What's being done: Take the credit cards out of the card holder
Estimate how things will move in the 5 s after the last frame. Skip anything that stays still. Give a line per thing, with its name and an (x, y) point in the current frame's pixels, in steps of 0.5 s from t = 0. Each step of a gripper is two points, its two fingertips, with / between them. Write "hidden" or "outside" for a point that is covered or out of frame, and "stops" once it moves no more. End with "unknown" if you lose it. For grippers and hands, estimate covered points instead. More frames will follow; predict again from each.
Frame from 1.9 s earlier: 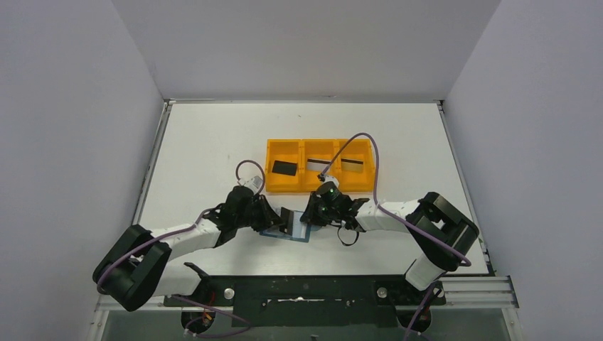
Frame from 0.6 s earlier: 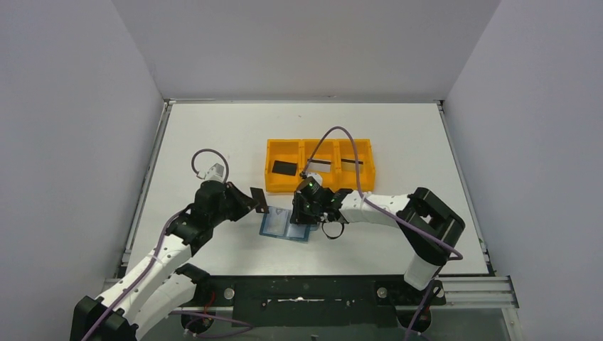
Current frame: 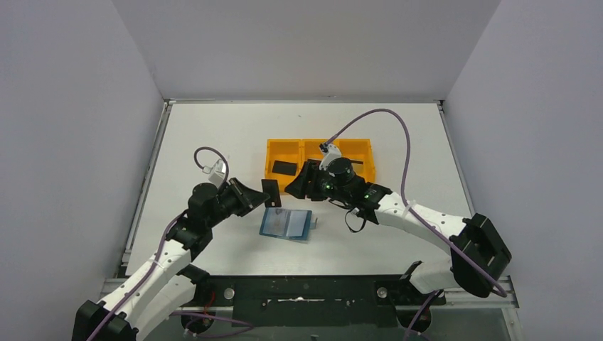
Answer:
black credit card: (271, 193) (275, 192) (273, 189) (271, 189) (283, 184) (293, 160) hidden hidden hidden hidden (288, 166)
robot's left gripper: (269, 195)/(269, 195) (273, 194)/(273, 194) (269, 191)/(269, 191) (267, 191)/(269, 189) (248, 190)/(260, 182) (218, 194)/(239, 187) (210, 196)/(233, 188) (203, 193)/(226, 185) (196, 193)/(220, 183) stops
robot's right gripper: (286, 189)/(297, 190) (279, 189)/(287, 191) (277, 189)/(278, 189) (277, 188)/(277, 188) (287, 181)/(287, 181) (293, 161)/(293, 161) (284, 165)/(284, 165) (284, 166)/(284, 166) (285, 165)/(285, 165) (285, 167)/(286, 164) (283, 161)/(288, 154)

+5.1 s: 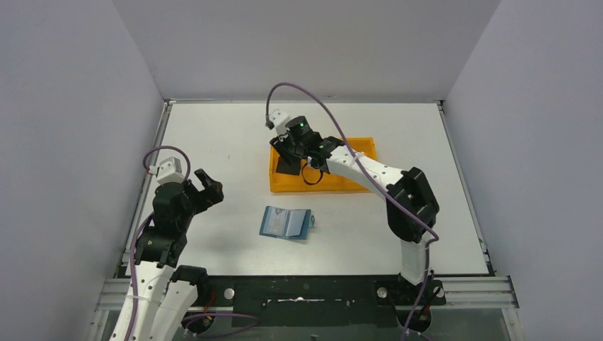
robot's right gripper: (282, 155)/(289, 148) (278, 197)/(287, 196) (278, 216)/(287, 216) (278, 222)/(283, 221) (279, 220)/(279, 220) (275, 218)/(282, 217) (279, 218)/(279, 218) (282, 219)/(282, 219) (272, 216)/(283, 215) (281, 217)/(281, 217) (276, 219)/(285, 218)

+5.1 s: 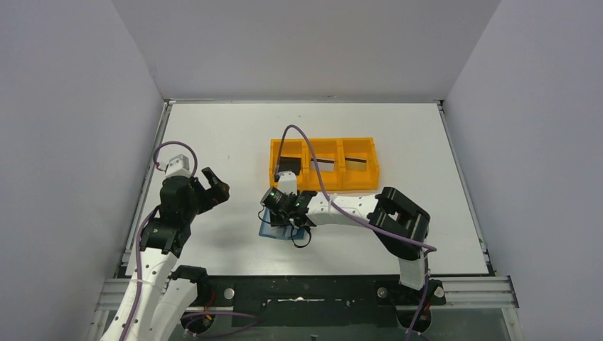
blue card holder: (284, 223) (282, 223) (282, 225) (282, 225) (280, 225) (280, 225) (283, 225) (291, 225) (299, 223) stops
robot's right gripper: (275, 220)/(286, 219) (280, 219)/(280, 219) (278, 223)/(282, 222) (266, 223)/(282, 221) (272, 225)/(279, 225) (278, 224)/(278, 224) (283, 229)/(284, 228) (296, 227)/(299, 226) (281, 213)/(293, 209) (283, 227)/(295, 225) (286, 224)/(290, 224)

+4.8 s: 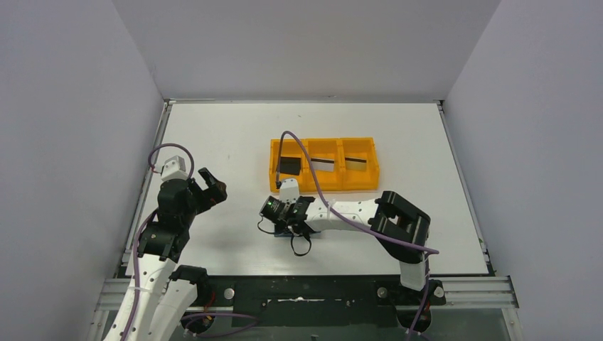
robot's left gripper: (199, 195)/(223, 184) (199, 195)/(223, 184) (220, 196)/(240, 187) (261, 216)/(272, 210) (270, 219)/(279, 213) (279, 226)/(286, 222) (287, 226)/(290, 224) (299, 221)/(302, 220) (305, 225)/(309, 224) (292, 216)/(299, 214) (294, 221)/(302, 219)
robot's right gripper: (283, 225)/(293, 224) (289, 224)/(289, 224) (285, 223)/(285, 223) (289, 228)/(289, 228) (289, 227)/(289, 227) (289, 228)/(289, 228) (291, 227)/(292, 227) (306, 217)/(310, 218) (315, 209)/(319, 210) (310, 215)/(315, 216) (316, 227)/(318, 227)

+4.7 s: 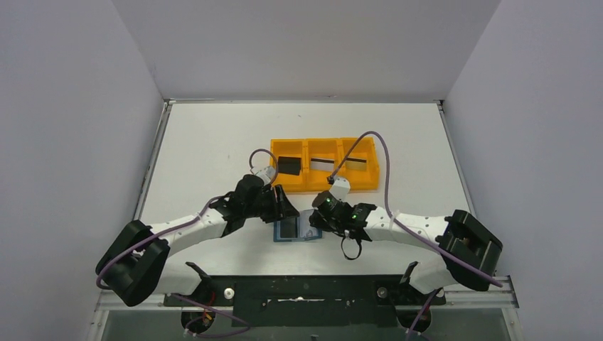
robot's left gripper: (291, 216)/(299, 214) (295, 221)/(303, 219) (301, 224)/(308, 222) (302, 224)/(306, 223) (303, 224)/(303, 224) (301, 224)/(301, 224) (299, 226)/(299, 226) (299, 226)/(305, 224) (300, 226)/(302, 226) stops

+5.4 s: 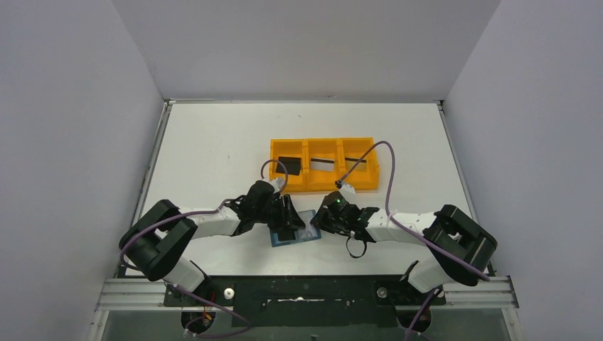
robot's left gripper: (297, 228)/(304, 226) (297, 228)/(304, 226) (297, 228)/(297, 228) (291, 229)/(291, 229) (289, 230)/(289, 230) (286, 231)/(286, 231) (285, 232)/(285, 232) (283, 233)/(283, 233) (280, 232)/(283, 231) (284, 232)/(287, 230) (286, 231)/(286, 231)
robot's right gripper: (311, 224)/(313, 225) (310, 225)/(310, 225) (309, 224)/(309, 224) (308, 226)/(308, 226) (308, 227)/(308, 227) (308, 228)/(308, 228) (301, 226)/(303, 226) (296, 230)/(300, 231) stops

